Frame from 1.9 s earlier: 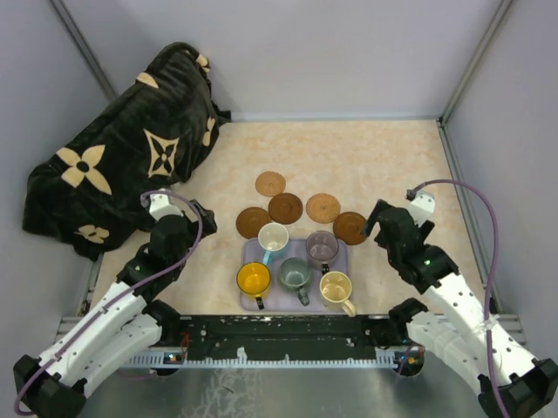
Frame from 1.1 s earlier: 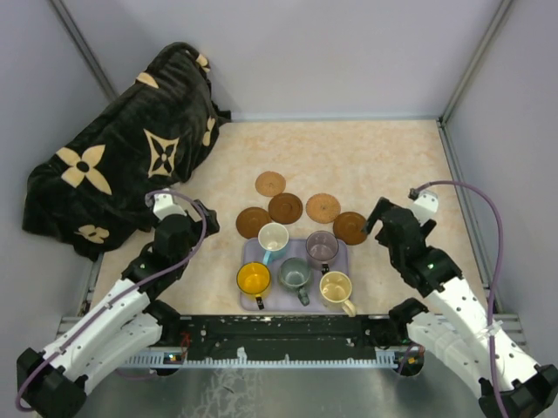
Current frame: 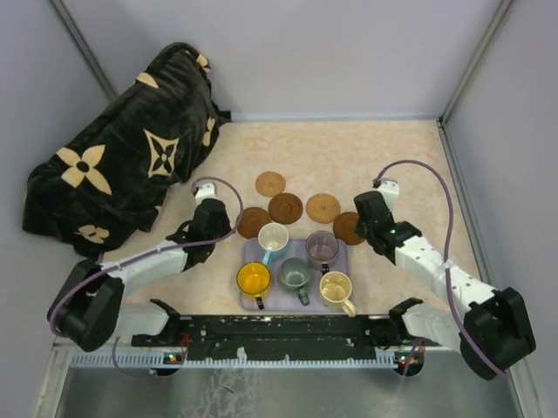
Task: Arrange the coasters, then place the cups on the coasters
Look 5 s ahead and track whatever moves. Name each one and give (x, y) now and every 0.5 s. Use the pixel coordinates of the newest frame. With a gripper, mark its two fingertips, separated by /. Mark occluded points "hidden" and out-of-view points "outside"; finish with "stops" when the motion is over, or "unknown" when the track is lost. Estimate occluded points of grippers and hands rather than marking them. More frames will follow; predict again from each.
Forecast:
dark wooden coaster: (253, 222) (253, 222) (253, 222) (253, 222) (246, 219) (233, 206) (226, 191) (225, 183) (226, 181) (226, 181) hidden
dark wooden coaster: (350, 228) (350, 228) (350, 228) (350, 228) (353, 223) (369, 208) (379, 197) (381, 189) (381, 185) (381, 184) hidden
robot's left gripper: (228, 220)/(228, 220) (246, 211)/(246, 211) (254, 216)/(254, 216) (254, 224)/(254, 224) (243, 218)/(243, 218) (226, 203)/(226, 203) (222, 186)/(222, 186) (225, 176)/(225, 176) (225, 176)/(225, 176) (223, 169)/(223, 169) (244, 173)/(245, 173)
robot's right gripper: (365, 224)/(365, 224) (353, 227)/(354, 227) (354, 225)/(354, 225) (351, 229)/(351, 229) (353, 219)/(353, 219) (374, 206)/(375, 206) (383, 191)/(384, 191) (384, 185)/(384, 185) (382, 180)/(383, 180) (380, 172)/(388, 176) (359, 175)/(364, 176)

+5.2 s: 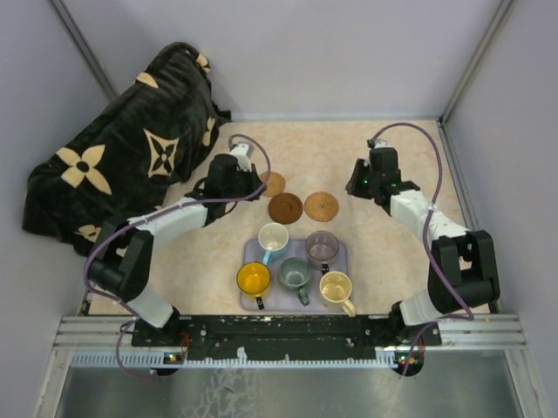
dark wooden coaster: (285, 208) (285, 208) (285, 208) (286, 208) (289, 208) (298, 198) (302, 189) (303, 185) stops
light woven coaster: (321, 206) (321, 206) (321, 206) (321, 206) (323, 203) (333, 193) (338, 186) (340, 182) (341, 182) stops
robot's left gripper: (263, 186)/(264, 186) (282, 196)/(282, 196) (289, 205)/(289, 205) (291, 211)/(291, 211) (296, 206)/(296, 206) (304, 196)/(304, 196) (304, 184)/(304, 184) (304, 179)/(304, 179) stops
robot's right gripper: (348, 187)/(353, 188) (329, 202)/(331, 202) (321, 202)/(322, 202) (319, 205)/(320, 205) (319, 202)/(319, 202) (330, 193)/(331, 193) (337, 185)/(338, 185) (337, 182)/(338, 182) (336, 181)/(340, 182) (337, 181)/(342, 182) (337, 172)/(345, 173)

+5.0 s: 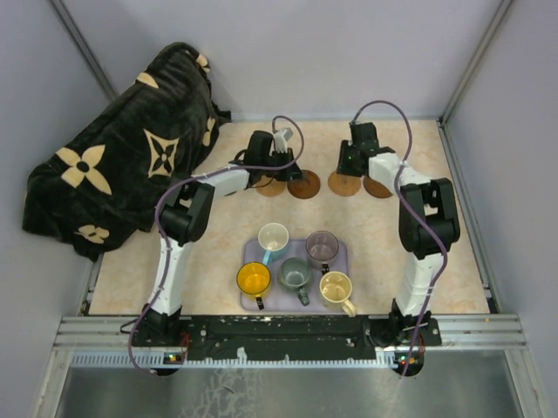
robot's left gripper: (304, 177)/(304, 177) (270, 171)/(270, 171) (266, 175)/(266, 175) (271, 181)/(271, 181) (271, 183)/(271, 183) (259, 178)/(259, 178) (264, 181)/(264, 181) (265, 181)/(265, 181) (265, 170)/(266, 170) (247, 174)/(252, 174) (200, 174)/(224, 169)
robot's right gripper: (338, 172)/(345, 173) (356, 164)/(363, 165) (369, 179)/(376, 181) (368, 183)/(375, 185) (368, 183)/(374, 185) (368, 183)/(375, 185) (368, 182)/(374, 185) (367, 182)/(375, 185) (366, 183)/(375, 186) (383, 179)/(397, 185) (395, 178)/(421, 194)

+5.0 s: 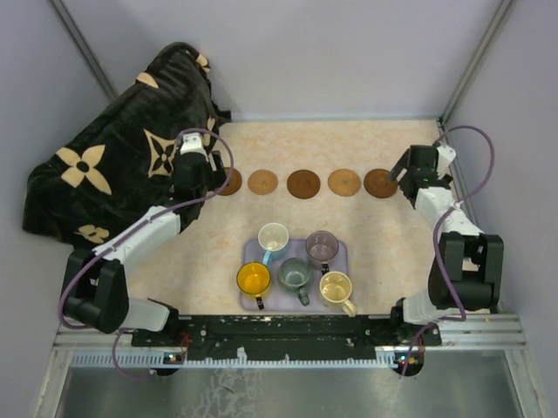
robot's left gripper: (198, 174)/(222, 169) (181, 180)/(208, 173) (181, 192)/(207, 184) (186, 201)/(211, 193) (189, 204)/(214, 196) (189, 204)/(214, 196) (194, 204)/(219, 198) (205, 208)/(229, 204) (195, 211)/(219, 203) (188, 215)/(212, 205) (188, 215)/(212, 205)
robot's right gripper: (397, 177)/(423, 194) (405, 169)/(430, 186) (399, 190)/(403, 192) (382, 207)/(385, 208) (372, 199)/(375, 201) (372, 195)/(376, 197) (371, 198)/(376, 200) (341, 198)/(346, 199) (320, 200)/(324, 200) (308, 204)/(313, 204) (304, 202)/(309, 202)

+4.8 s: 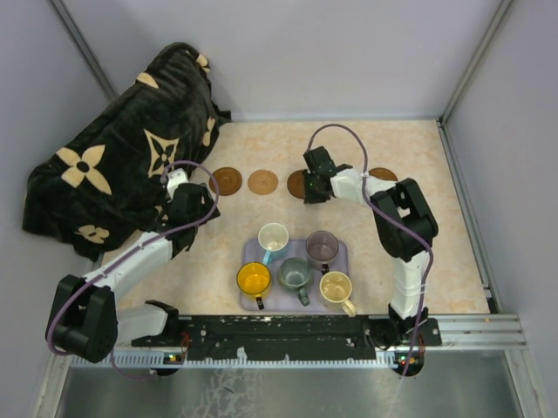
robot's left gripper: (188, 215)/(212, 205) (188, 215)/(212, 205) (188, 216)/(212, 206) (186, 213)/(211, 204) (195, 213)/(222, 209) (210, 225)/(238, 226) (216, 241)/(243, 243) (215, 242)/(243, 242) (212, 243)/(239, 242) (210, 245)/(237, 244) (208, 245)/(235, 243)
robot's right gripper: (305, 203)/(309, 202) (303, 199)/(308, 199) (303, 198)/(308, 198) (312, 192)/(322, 192) (335, 204)/(351, 204) (360, 224)/(375, 225) (359, 250)/(374, 251) (341, 259)/(357, 258) (323, 265)/(339, 261) (320, 270)/(335, 267) (320, 270)/(333, 267)

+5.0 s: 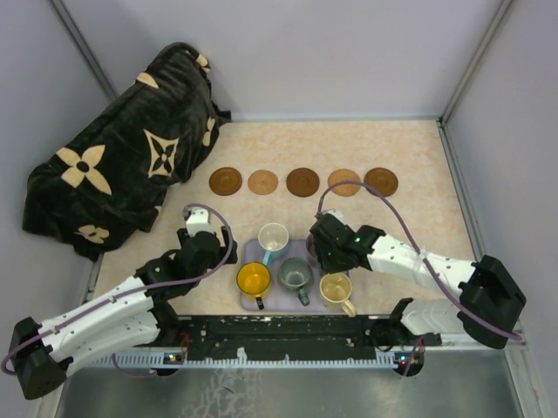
purple mug: (322, 249) (323, 248) (325, 243) (331, 234) (345, 216) (362, 195) (379, 174) (382, 170) stops
robot's left gripper: (208, 245)/(235, 243) (206, 246)/(234, 244) (206, 246)/(234, 244) (205, 245)/(233, 244) (206, 244)/(233, 242) (205, 242)/(233, 239) (202, 238)/(230, 233) stops
robot's right gripper: (320, 270)/(333, 267) (324, 268)/(329, 267) (330, 262)/(334, 261) (336, 250)/(340, 249) (346, 230)/(351, 229) (378, 193)/(383, 193) (381, 187)/(385, 187) (384, 180)/(389, 180) (383, 182)/(387, 182) stops

